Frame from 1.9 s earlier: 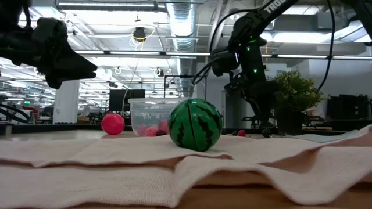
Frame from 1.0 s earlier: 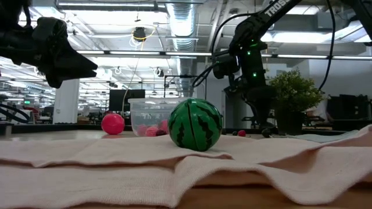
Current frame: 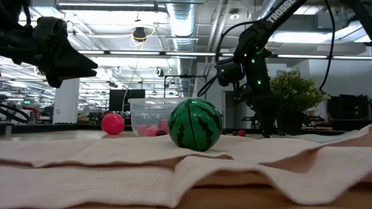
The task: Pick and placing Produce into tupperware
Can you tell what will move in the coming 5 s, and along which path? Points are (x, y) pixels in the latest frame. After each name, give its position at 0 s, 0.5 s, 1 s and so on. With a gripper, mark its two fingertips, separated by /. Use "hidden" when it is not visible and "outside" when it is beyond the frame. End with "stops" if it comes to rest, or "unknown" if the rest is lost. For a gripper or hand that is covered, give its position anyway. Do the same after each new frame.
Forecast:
robot's right gripper: (269, 134)/(265, 131) (267, 134)/(265, 132) (271, 136)/(271, 136) (275, 138)/(275, 137) (263, 130)/(263, 130) (258, 131)/(257, 128) (248, 131)/(249, 130) (239, 131)/(241, 131) (236, 131)/(239, 130) (236, 133)/(240, 132) (236, 139)/(239, 139)

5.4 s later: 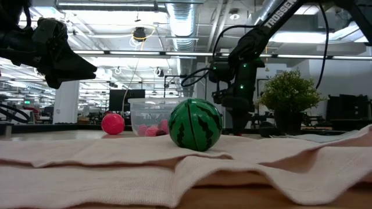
small red raspberry: (237, 134) (217, 115) (196, 97) hidden hidden hidden hidden hidden hidden hidden hidden
robot's right gripper: (237, 139)/(238, 139) (223, 123)/(224, 123) (196, 97)/(196, 97) (179, 90)/(181, 91) (180, 86)/(184, 89) (209, 92)/(213, 93) (223, 92)/(226, 93) (228, 44)/(230, 49) (249, 62)/(254, 67) (263, 93)/(271, 96) (279, 102)/(288, 106)

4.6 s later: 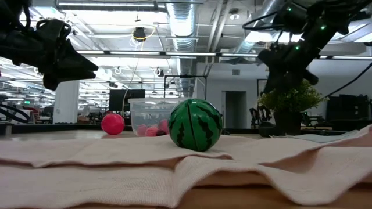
small dark blackberry: hidden hidden hidden hidden hidden hidden hidden hidden hidden (239, 78) (199, 71)
robot's right gripper: (264, 94)/(273, 97) (287, 106)/(297, 109) (329, 116)/(338, 116) (327, 123)/(338, 121) (327, 135)/(339, 131) (331, 141)/(339, 138) (333, 141)/(334, 140) (327, 138)/(328, 138) (297, 121)/(297, 121) (242, 80)/(242, 81) (204, 71)/(206, 72)

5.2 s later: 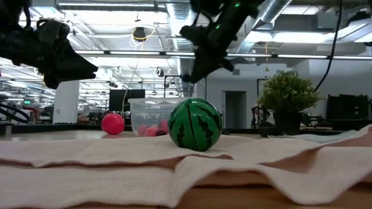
robot's left gripper: (96, 76)/(98, 71) (96, 76)/(97, 71) (100, 59)/(100, 52) (98, 67)/(103, 59) (102, 54)/(109, 40) (111, 55)/(117, 41) (111, 57)/(118, 44) (107, 63)/(115, 53) (96, 68)/(108, 62) (104, 80)/(118, 77) (120, 84)/(136, 73)
robot's right gripper: (192, 83)/(193, 83) (180, 89)/(183, 91) (188, 48)/(192, 50) (231, 9)/(235, 12) outside outside outside (241, 23)/(241, 27) (266, 60)/(267, 63) (268, 66)/(268, 68) (268, 66)/(268, 68)

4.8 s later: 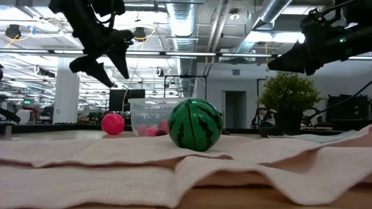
pink round toy fruit: (113, 124) (113, 124) (113, 124) (113, 124) (113, 124) (113, 124) (113, 124) (110, 124) (110, 124) (118, 117) (133, 98)
robot's left gripper: (113, 87)/(128, 79) (120, 85)/(137, 73) (109, 92)/(129, 83) (98, 111)/(124, 104) (99, 121)/(128, 118) (95, 124)/(124, 122) (97, 127)/(126, 125) (101, 127)/(120, 126) (101, 127)/(120, 126) (109, 119)/(128, 116) (126, 102)/(143, 96)

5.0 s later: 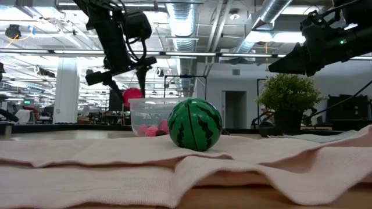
pink round toy fruit: (133, 98) (149, 86) (161, 90) (166, 108) (166, 127) stops
robot's left gripper: (126, 102)/(143, 96) (144, 92)/(160, 82) (153, 93)/(171, 80) (157, 92)/(179, 74) (181, 72)/(192, 49) (192, 52)/(190, 31) (196, 34)/(185, 7) (156, 29)/(140, 4) (144, 44)/(136, 22) (143, 46)/(134, 23) (137, 57)/(133, 27)

